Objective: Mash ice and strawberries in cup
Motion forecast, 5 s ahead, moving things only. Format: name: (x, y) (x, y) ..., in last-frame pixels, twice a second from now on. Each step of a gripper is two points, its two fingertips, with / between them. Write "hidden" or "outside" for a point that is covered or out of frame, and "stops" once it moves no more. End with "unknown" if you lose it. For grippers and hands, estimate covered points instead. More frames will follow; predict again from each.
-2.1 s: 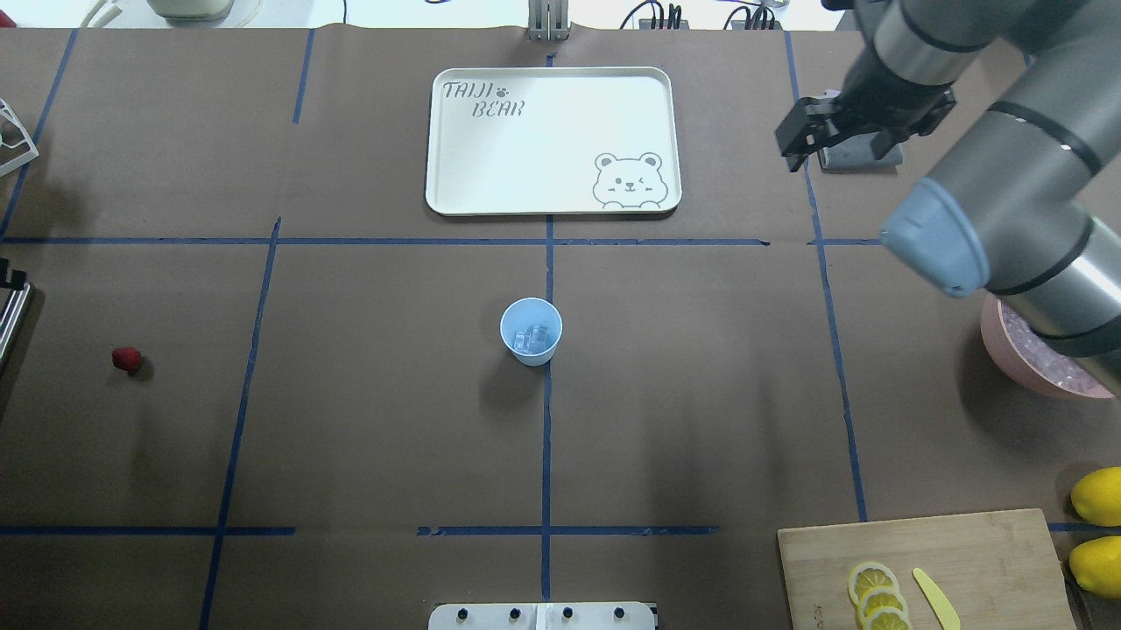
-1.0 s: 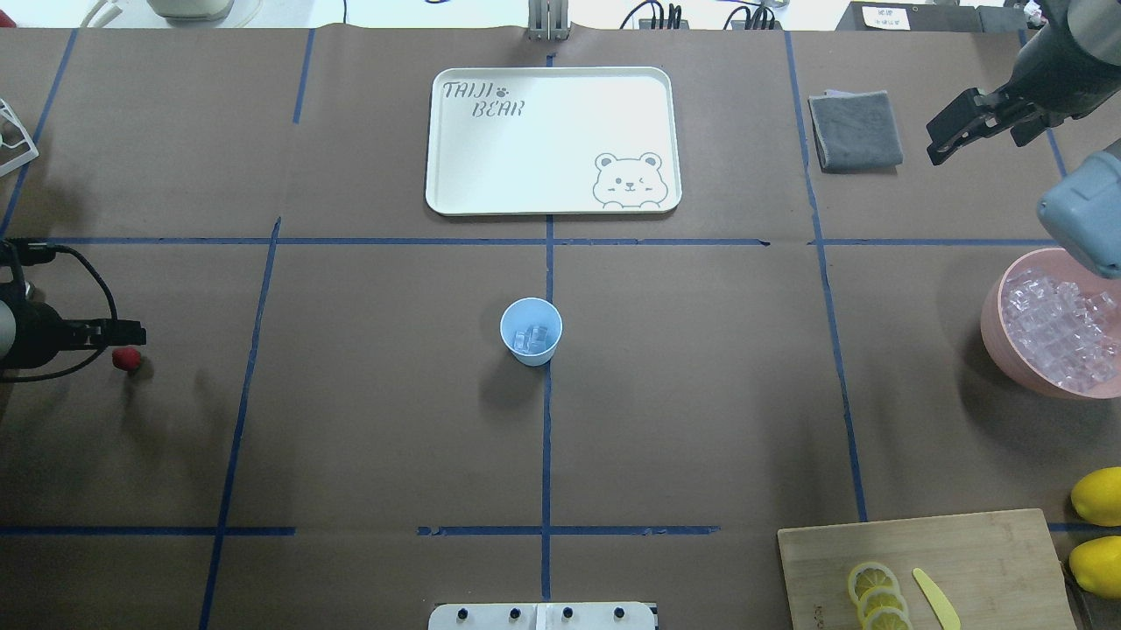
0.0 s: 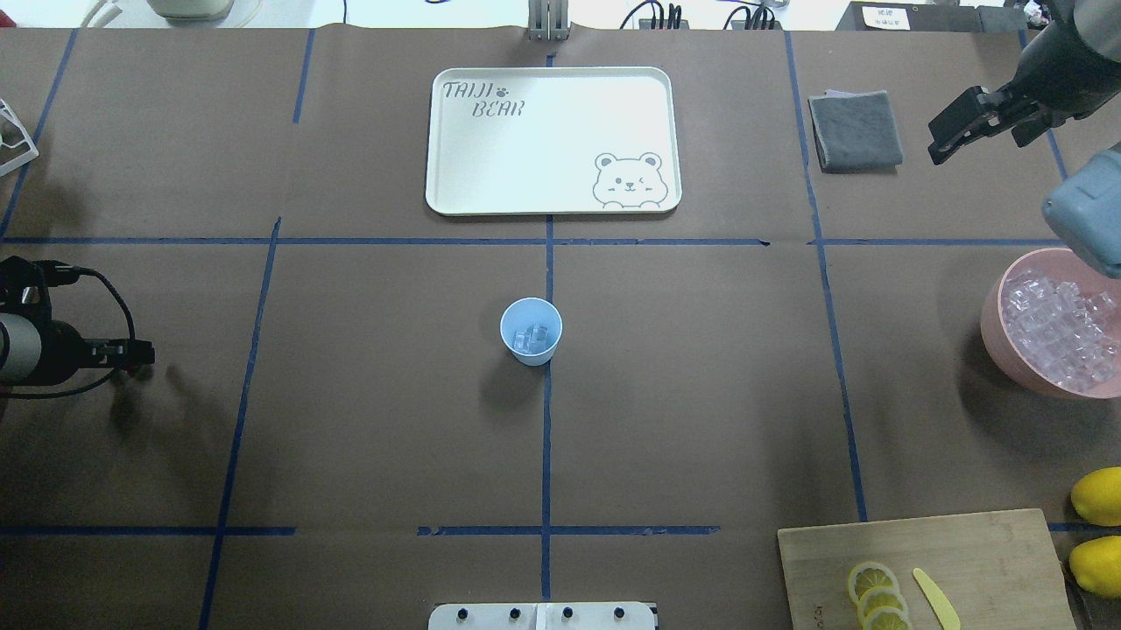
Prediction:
red strawberry: hidden hidden hidden hidden (175, 327) (218, 309) (349, 285) (500, 285) (511, 295) (521, 305) (526, 320)
robot's left gripper: (94, 358)/(149, 355) (102, 359)/(145, 356) (106, 358)/(145, 357) (115, 357)/(137, 356) (128, 348)/(151, 346) (251, 289)/(276, 285) (425, 289)/(450, 281) (506, 289)/(530, 279) (514, 304)/(537, 295) (514, 312)/(537, 303) (506, 314)/(547, 300)
robot's right gripper: (935, 157)/(1013, 141) (932, 158)/(1010, 142) (932, 160)/(1009, 145) (932, 160)/(1010, 144) (953, 173)/(1031, 159) (1039, 181)/(1116, 166) outside outside outside stops

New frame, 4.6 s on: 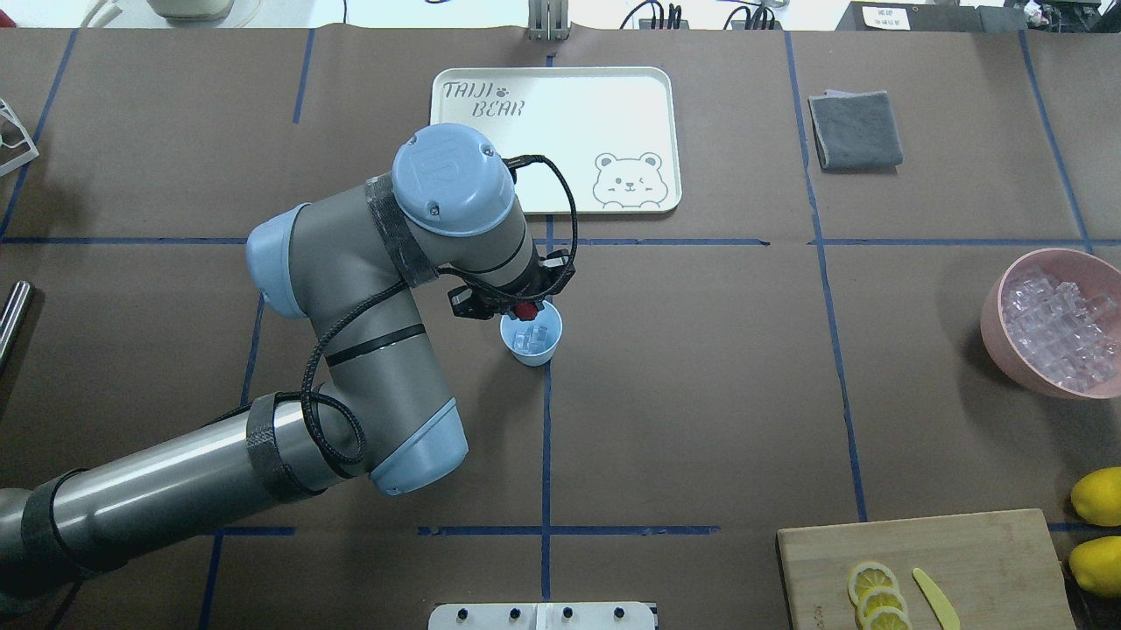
robot's left gripper: (514, 312)/(537, 304) (501, 314)/(551, 297) (484, 307)/(552, 284) (410, 271)/(480, 257) (284, 217)/(355, 214) (101, 209)/(171, 218) outside/(24, 262) outside outside/(17, 301) outside/(25, 317) outside/(34, 321)

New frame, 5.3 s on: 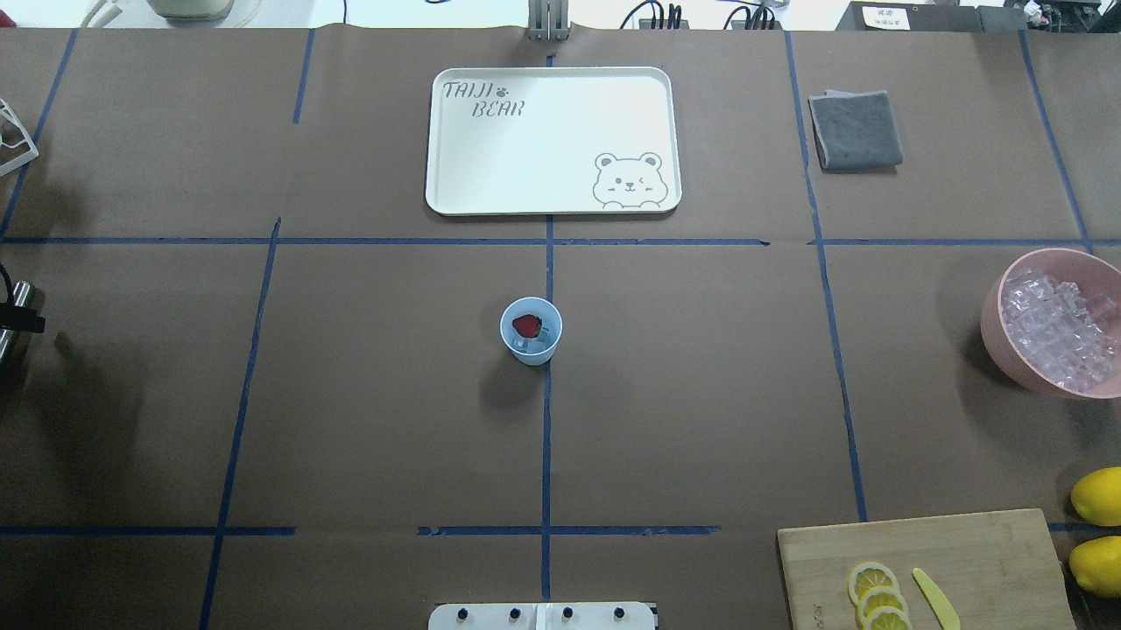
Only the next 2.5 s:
steel muddler with black tip: (5, 336) (5, 336) (9, 339) (34, 300) (81, 212) (127, 125)
robot's left gripper: outside/(37, 327) outside/(36, 330) (1, 328)/(25, 330) (10, 295)/(28, 296) (34, 197)/(52, 204) (128, 85)/(148, 92)

